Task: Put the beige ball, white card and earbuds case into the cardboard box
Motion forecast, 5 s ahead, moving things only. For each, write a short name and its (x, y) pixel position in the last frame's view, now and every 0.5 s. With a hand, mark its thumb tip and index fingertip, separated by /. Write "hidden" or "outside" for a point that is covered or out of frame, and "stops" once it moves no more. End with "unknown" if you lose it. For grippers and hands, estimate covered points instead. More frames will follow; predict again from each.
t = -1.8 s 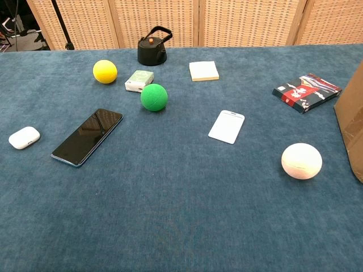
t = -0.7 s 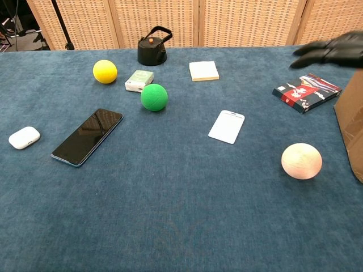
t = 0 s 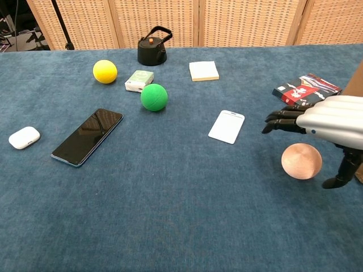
beige ball: (302, 161) (306, 165) (294, 130) hidden hidden hidden hidden hidden hidden hidden hidden
right robot hand: (324, 185)/(264, 131) (314, 184)/(286, 158) (303, 153)/(273, 118) outside outside outside (343, 71)/(290, 2) (302, 83)/(263, 46) (253, 99)/(232, 99) (244, 105)/(226, 107) (236, 112)/(221, 112)

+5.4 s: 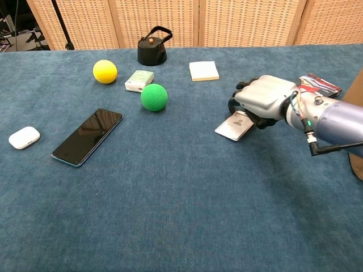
white card: (235, 126) (260, 126) (272, 133) (273, 133) (273, 133) (276, 136) (268, 133) (276, 89) (312, 10) hidden hidden
right robot hand: (247, 112)/(233, 112) (272, 114)/(257, 115) (292, 127)/(261, 114) (305, 143)/(253, 111) (298, 145)/(249, 118) (293, 147)/(258, 129) (281, 144)/(256, 127) (289, 103)/(262, 80) (325, 28)/(294, 0) outside outside

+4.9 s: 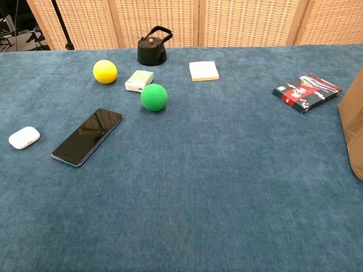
white earbuds case: (24, 138) (24, 138) (24, 138) (24, 138) (24, 138) (24, 138) (24, 137) (23, 131) (57, 112) (150, 131) (208, 144)
left robot hand: outside outside outside outside (1, 138)/(28, 102) (8, 150)/(36, 115) (15, 150)/(37, 125) (16, 143)/(36, 122) (49, 125)/(71, 102) (137, 143)/(165, 123) (194, 156)/(224, 138)

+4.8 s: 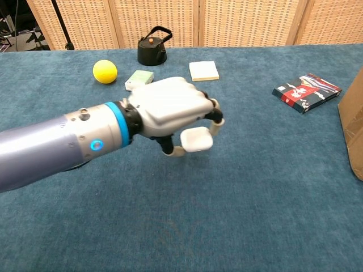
white earbuds case: (196, 139) (226, 151) (242, 185) (242, 185) (242, 185) (242, 185) (242, 185) (242, 185) (242, 185) (244, 186) (238, 177)
left robot hand: (183, 151)/(212, 133) (210, 163)/(242, 146) (197, 155)/(271, 101) (95, 83)/(143, 11) outside outside outside outside outside outside outside
right robot hand: outside outside outside outside outside (362, 91)/(322, 31) (311, 164)/(257, 117) (274, 202)/(221, 165) (269, 203)/(223, 173) (261, 203)/(229, 177) (253, 194)/(223, 167)

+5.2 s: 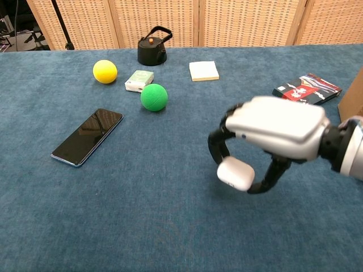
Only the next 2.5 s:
white earbuds case: (235, 173) (282, 39) hidden hidden hidden hidden
right robot hand: (250, 190)/(221, 163) (294, 60)/(269, 24) outside outside outside outside

